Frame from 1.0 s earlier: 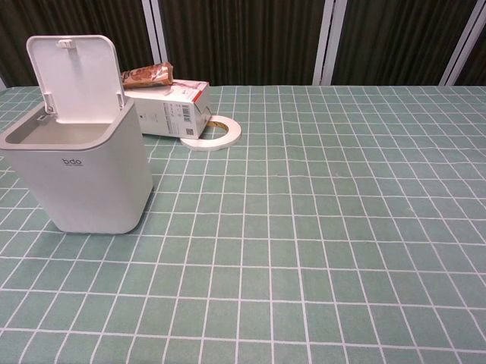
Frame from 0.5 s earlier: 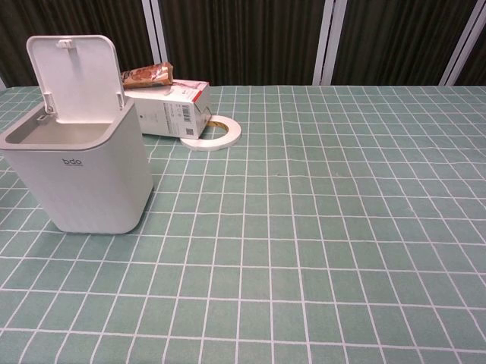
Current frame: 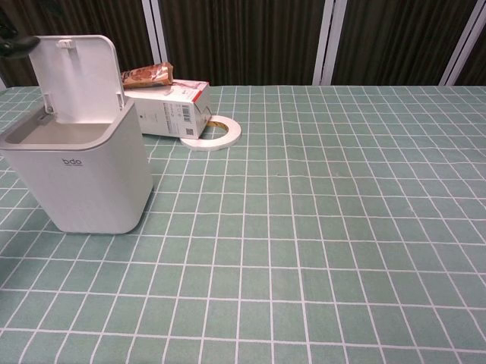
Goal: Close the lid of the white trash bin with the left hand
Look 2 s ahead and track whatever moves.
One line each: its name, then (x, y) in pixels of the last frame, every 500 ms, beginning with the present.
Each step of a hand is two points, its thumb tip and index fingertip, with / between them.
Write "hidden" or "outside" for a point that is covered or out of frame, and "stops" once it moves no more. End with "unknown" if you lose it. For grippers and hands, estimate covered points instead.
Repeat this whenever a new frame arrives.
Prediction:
white trash bin lid: (77, 79) (77, 79) (69, 109) (69, 120) (70, 120)
black robot hand: (38, 41)/(60, 14) (67, 58)/(91, 31) (33, 124)/(71, 100) (26, 145)/(74, 105) outside

